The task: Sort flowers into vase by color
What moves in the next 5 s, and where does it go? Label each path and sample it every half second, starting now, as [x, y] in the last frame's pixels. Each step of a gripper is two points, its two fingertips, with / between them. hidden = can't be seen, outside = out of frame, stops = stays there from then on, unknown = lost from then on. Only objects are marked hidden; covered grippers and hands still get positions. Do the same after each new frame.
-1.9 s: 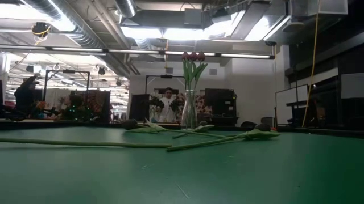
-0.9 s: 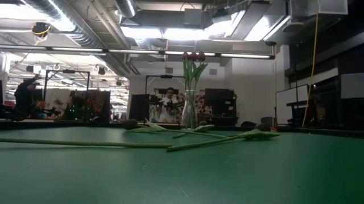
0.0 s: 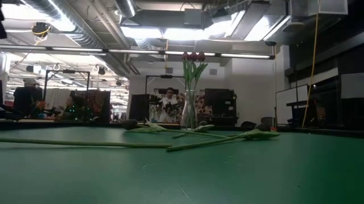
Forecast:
robot's left gripper: outside [3, 37]/outside [6, 43]/[2, 31] [13, 45]/[9, 33] [17, 44]/[14, 32] [19, 43]/[16, 31] [28, 41]/[27, 30] [33, 40]/[32, 28] [34, 39]/[33, 28] [35, 39]/[34, 27] [38, 38]/[37, 26]

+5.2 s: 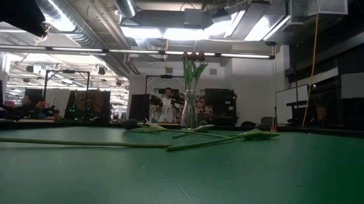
robot's left gripper: [43, 36]/[43, 24] [17, 53]/[17, 46] outside outside outside outside [14, 27]/[13, 19] [29, 26]/[28, 18] [44, 24]/[44, 17] [50, 26]/[51, 20] [53, 25]/[54, 18]
robot's right gripper: outside outside outside outside outside outside outside [81, 29]/[88, 39] [45, 71]/[58, 77] [52, 128]/[65, 124] [69, 149]/[80, 144]

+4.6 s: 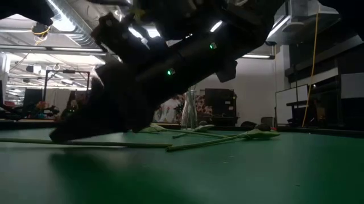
red tulip with long green stem: [77, 143] [76, 143] [76, 142] [62, 128] [72, 87] [108, 45] hidden hidden hidden hidden hidden
robot's left gripper: [52, 26]/[52, 20] [53, 25]/[54, 18] [53, 25]/[54, 18] [70, 12]/[71, 6] outside [88, 12]/[92, 5] outside outside outside outside outside
robot's right gripper: [58, 133]/[71, 128] [71, 154]/[81, 149] [83, 162]/[84, 161] [94, 139]/[94, 139] [120, 96]/[121, 96] [142, 50]/[142, 50] [152, 1]/[152, 1] outside outside outside outside

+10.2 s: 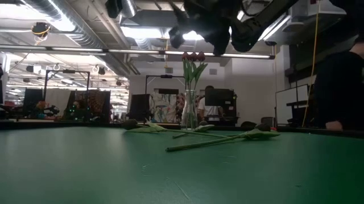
robot's right gripper: outside/[169, 2] outside outside outside outside outside outside outside outside outside outside

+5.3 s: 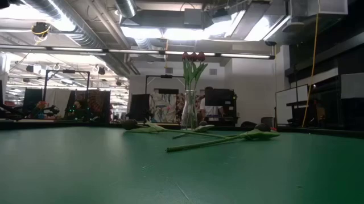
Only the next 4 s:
robot's left gripper: outside outside [109, 12]/[113, 4] stops
robot's right gripper: outside [289, 26]/[288, 33] [276, 93]/[280, 97] [269, 105]/[268, 106] [268, 123]/[263, 121] [259, 129]/[254, 127] [264, 136]/[259, 133] [260, 135]/[260, 134] [261, 131]/[260, 131]

